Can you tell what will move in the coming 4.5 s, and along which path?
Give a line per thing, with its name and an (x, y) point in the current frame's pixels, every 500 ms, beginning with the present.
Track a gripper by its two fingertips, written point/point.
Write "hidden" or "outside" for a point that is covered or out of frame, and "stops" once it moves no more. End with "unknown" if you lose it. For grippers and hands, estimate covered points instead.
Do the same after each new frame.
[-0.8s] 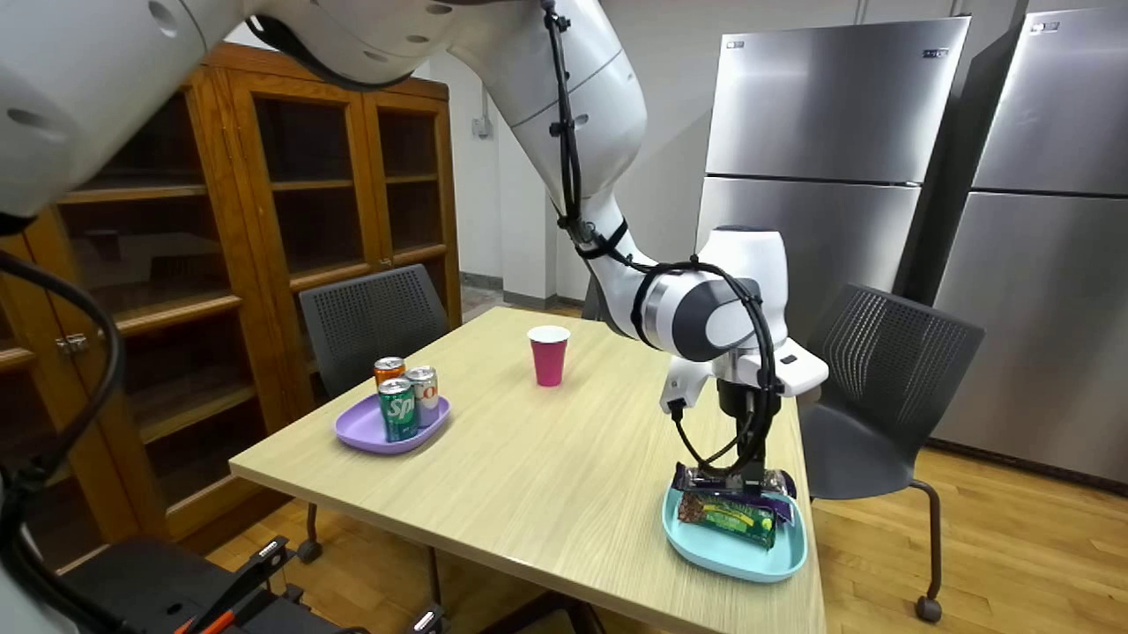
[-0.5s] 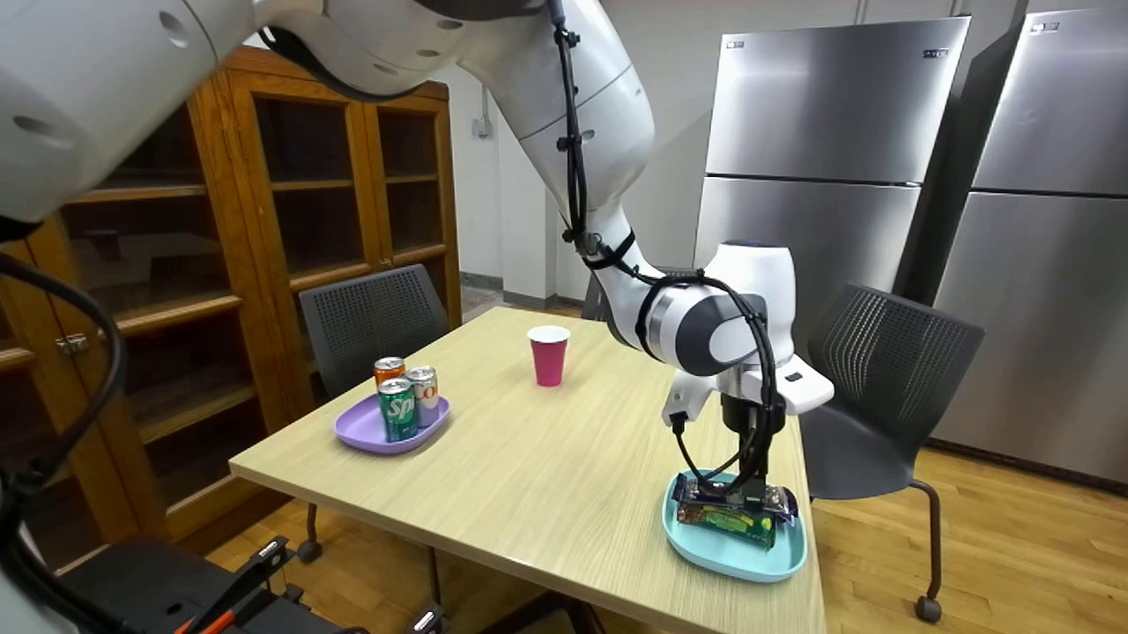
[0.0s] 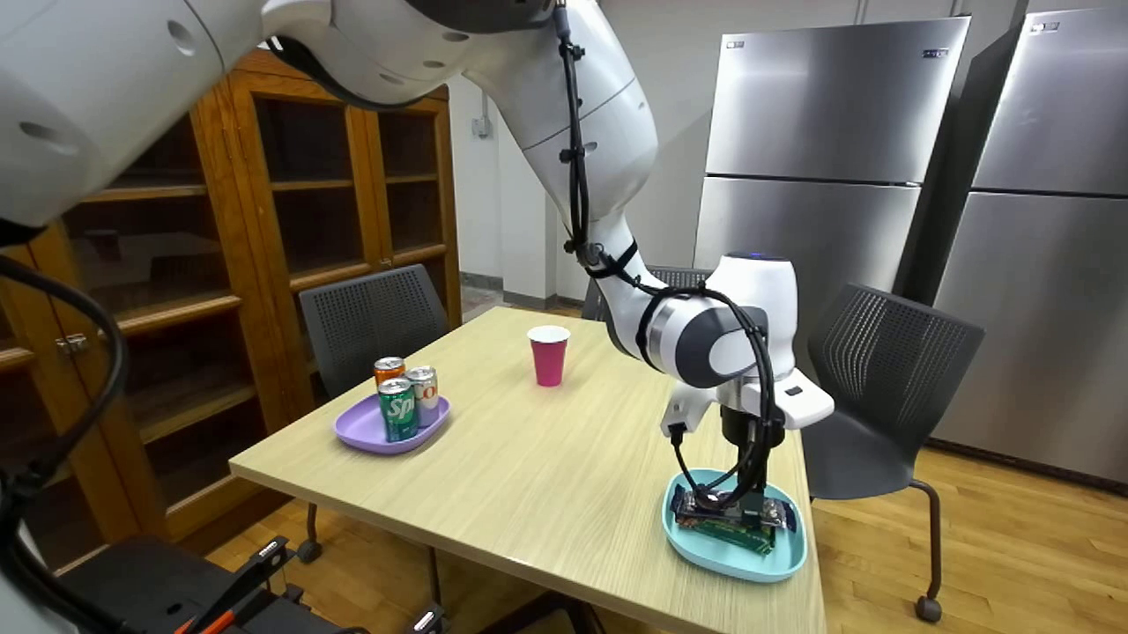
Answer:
gripper: (753, 526)/(752, 511) (751, 529)/(749, 512) (748, 532)/(746, 491) (720, 500)/(716, 461) (679, 466)/(666, 435) (637, 447)/(614, 425) (592, 436)/(565, 419) (564, 432)/(533, 417) (555, 430)/(524, 416) (555, 430)/(524, 416)

